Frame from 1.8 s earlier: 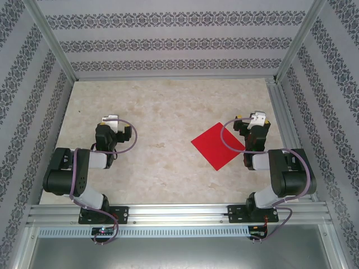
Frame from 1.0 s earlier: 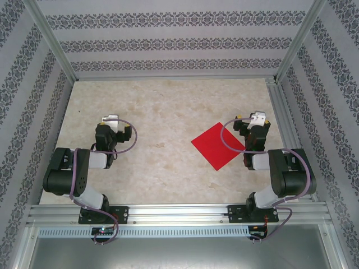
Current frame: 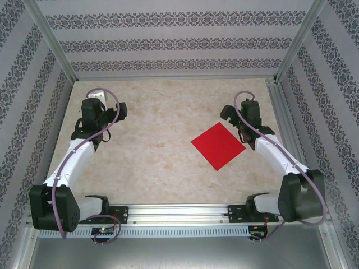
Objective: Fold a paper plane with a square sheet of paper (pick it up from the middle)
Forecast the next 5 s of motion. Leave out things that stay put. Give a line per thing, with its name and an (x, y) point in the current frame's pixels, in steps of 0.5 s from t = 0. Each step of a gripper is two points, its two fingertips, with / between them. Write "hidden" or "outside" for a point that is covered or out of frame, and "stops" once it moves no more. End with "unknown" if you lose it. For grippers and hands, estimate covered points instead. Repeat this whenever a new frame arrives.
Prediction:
red paper sheet: (218, 146) (218, 146) (209, 143) (200, 140) (197, 138) stops
robot's left gripper: (102, 109)/(122, 105) (107, 116)/(126, 112) (109, 117)/(128, 114) (112, 118)/(130, 114) (112, 120)/(130, 116) (112, 121)/(130, 116) (112, 122)/(130, 117) (112, 122)/(130, 118) (112, 123)/(130, 118) stops
robot's right gripper: (226, 110)/(242, 120) (215, 130)/(230, 141) (209, 129)/(224, 139) (179, 125)/(196, 128) (189, 129)/(207, 127) (188, 138)/(206, 136) (188, 140)/(205, 138) (189, 139)/(203, 139) (188, 134)/(206, 134) (189, 132)/(205, 133) (190, 132)/(203, 133)

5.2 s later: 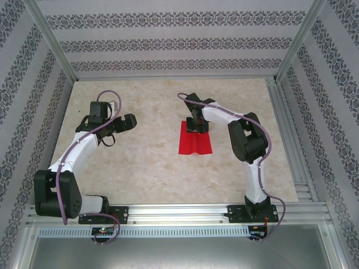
red paper sheet: (195, 137) (186, 139) (177, 140) stops
robot's left gripper: (117, 127)/(134, 121) (147, 132)/(158, 129) (158, 136)/(162, 134) (167, 139)/(169, 138) (169, 141)/(169, 141) (170, 141)/(170, 141) (166, 135)/(169, 134) (161, 134)/(165, 132) (162, 135)/(166, 133) (165, 141)/(169, 139) (171, 140)/(173, 139)
robot's right gripper: (190, 132)/(197, 133) (165, 124)/(168, 125) (171, 134)/(174, 135) (174, 135)/(177, 137) (173, 134)/(180, 137) (176, 140)/(183, 142) (180, 141)/(184, 142) stops

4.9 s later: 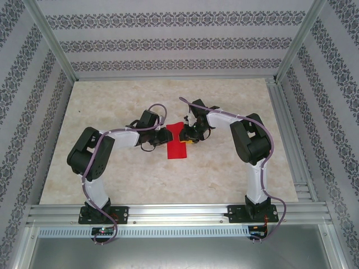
robot's right gripper: (181, 142)/(185, 143) (181, 142)/(185, 143) (181, 142)/(185, 143) (184, 133)/(192, 135) (176, 138)/(178, 138) (180, 139)/(181, 140) (182, 140)/(183, 141) (181, 147)/(182, 147) (181, 149)/(183, 150) (182, 154)/(184, 154) (183, 153)/(185, 153)

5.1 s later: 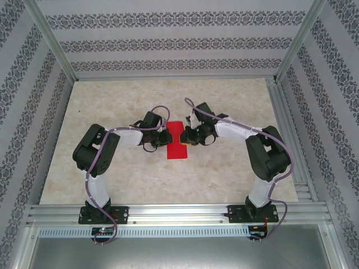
red paper sheet: (176, 140) (176, 140) (177, 140) (177, 141) (177, 141) (177, 141) (177, 141) (174, 144) (173, 147) stops
robot's left gripper: (171, 142)/(172, 142) (171, 142)/(172, 142) (171, 142)/(172, 142) (171, 142)/(172, 142) (171, 143)/(172, 142) (171, 142)/(172, 142) (171, 142)/(172, 142) (167, 145)/(169, 144) (174, 136)/(176, 136) (179, 136)/(181, 136) (179, 137)/(180, 137)
robot's right gripper: (180, 143)/(182, 144) (178, 133)/(179, 133) (181, 132)/(182, 133) (179, 125)/(180, 126) (180, 124)/(181, 125) (180, 123)/(182, 124) (181, 131)/(183, 132) (177, 141)/(179, 141) (179, 142)/(180, 143) (179, 141)/(181, 142) (177, 147)/(178, 147)

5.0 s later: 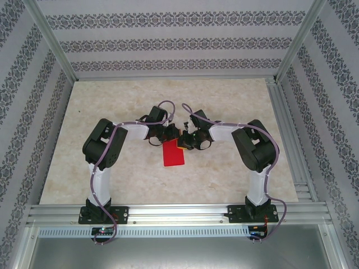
robot's left gripper: (179, 137)/(180, 137) (178, 137)/(179, 137) (178, 137)/(179, 137) (178, 137)/(179, 137) (178, 137)/(179, 137) (177, 138)/(179, 137) (175, 140)/(176, 140) (175, 160)/(175, 160) stops
robot's right gripper: (177, 147)/(178, 147) (178, 150)/(179, 151) (177, 158)/(179, 159) (174, 162)/(175, 163) (172, 166)/(173, 166) (177, 152)/(180, 153) (181, 139)/(183, 140) (174, 144)/(175, 144) (174, 148)/(174, 148) (178, 142)/(178, 142) (182, 133)/(183, 134)

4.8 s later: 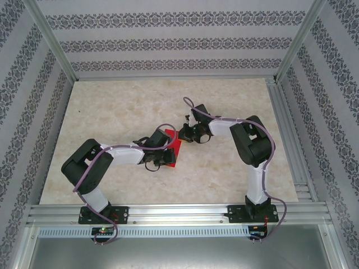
robot's left gripper: (174, 162)/(174, 162) (174, 161)/(175, 161) (158, 153)/(167, 151) (151, 162)/(162, 158) (154, 163)/(163, 160) (155, 164)/(165, 160) (156, 164)/(165, 160) (159, 163)/(166, 159) (165, 159)/(171, 157) (166, 157)/(173, 154) (170, 152)/(172, 151)
robot's right gripper: (178, 139)/(179, 139) (185, 129)/(186, 130) (175, 134)/(179, 135) (173, 139)/(178, 139) (173, 134)/(177, 134) (172, 136)/(176, 136) stops

